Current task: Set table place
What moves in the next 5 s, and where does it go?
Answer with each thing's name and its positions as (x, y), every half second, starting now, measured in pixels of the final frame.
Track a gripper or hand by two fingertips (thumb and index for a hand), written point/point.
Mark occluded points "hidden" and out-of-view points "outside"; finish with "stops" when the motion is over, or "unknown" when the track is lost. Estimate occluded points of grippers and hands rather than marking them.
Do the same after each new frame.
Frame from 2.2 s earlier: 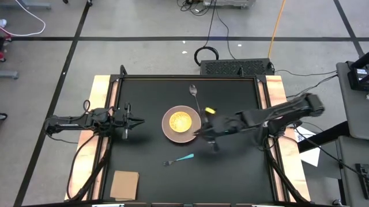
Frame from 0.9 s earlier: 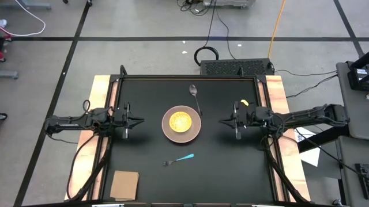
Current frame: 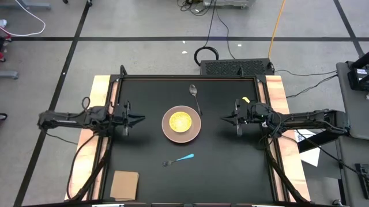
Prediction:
left gripper: (145, 117)/(145, 118) (160, 127)/(159, 130) (168, 136)/(166, 141) (172, 145)/(169, 152) (174, 149)/(171, 158) (175, 150)/(172, 160) (179, 154)/(176, 165) stops
right gripper: (220, 117)/(220, 119) (220, 119)/(220, 120) (220, 120)/(220, 121) (220, 120)/(220, 121) (220, 120)/(220, 121) (220, 120)/(220, 121) (221, 120)/(221, 121) (223, 122)/(223, 123) stops

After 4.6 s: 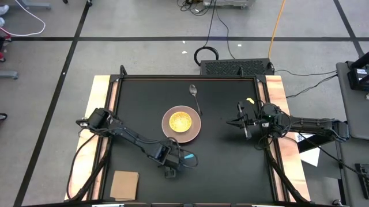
fork with turquoise handle: (178, 159) (178, 159) (179, 160) (179, 160) (178, 158) (172, 158) (165, 156) (159, 148) (151, 134) (148, 120) (151, 111)
left gripper: (177, 156)/(175, 163) (177, 157)/(176, 163) (177, 158)/(176, 162) (178, 159)/(177, 161) (177, 157)/(176, 159) (171, 157)/(170, 159) (165, 154)/(164, 157) (158, 146)/(157, 149) (150, 132)/(149, 135) (147, 119)/(146, 122) (150, 110)/(149, 112)

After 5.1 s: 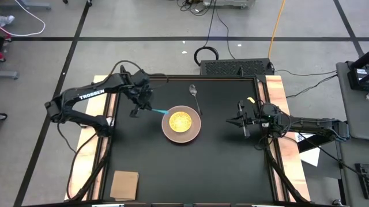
fork with turquoise handle: (152, 109) (150, 118) (151, 121) (153, 123) (155, 126) (157, 127) stops
left gripper: (150, 108)/(150, 110) (150, 116)/(148, 118) (152, 119)/(150, 120) (154, 121)/(151, 122) (156, 124)/(154, 124) (158, 125)/(155, 125) (158, 127)/(155, 127) (158, 127)/(156, 127) stops

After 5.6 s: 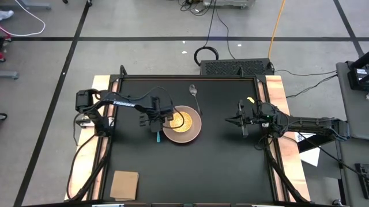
left gripper: (162, 125)/(155, 126) (160, 124)/(153, 126) (158, 122)/(152, 126) (156, 121)/(152, 126) (156, 121)/(153, 126) (155, 122)/(154, 127) (155, 118)/(154, 123) (153, 115)/(153, 120) (150, 116)/(150, 121) (145, 119)/(145, 124) (144, 119)/(144, 124)

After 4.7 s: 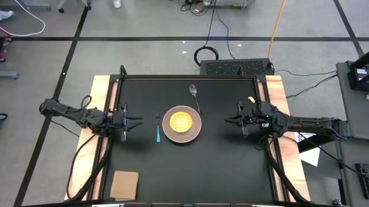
right gripper: (224, 119)/(224, 121) (220, 111)/(220, 113) (216, 100)/(215, 103) (212, 88)/(211, 93) (207, 79)/(205, 84) (202, 78)/(202, 84) (198, 82)/(202, 87) (195, 88)/(202, 91) (193, 90)/(201, 91) (193, 94)/(201, 93) (193, 99)/(202, 97)
human hand: outside outside outside outside outside outside outside (217, 206)/(213, 197) (205, 204)/(200, 196) (201, 205)/(196, 198) (202, 206)/(196, 200)

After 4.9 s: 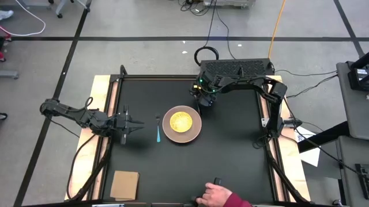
right gripper: (193, 98)/(202, 97) (193, 100)/(202, 99) (194, 103)/(202, 102) (194, 104)/(202, 103) (194, 104)/(201, 104) (196, 105)/(199, 105) (198, 107)/(200, 107) (200, 112)/(202, 112) (203, 122)/(205, 122) (205, 127)/(207, 127) (202, 124)/(205, 124)
human hand: (202, 206)/(196, 200) (202, 206)/(197, 201) (199, 206)/(194, 205) (199, 206)/(196, 198) (199, 206)/(199, 195) (205, 206)/(206, 196) (213, 206)/(214, 199) outside outside outside outside

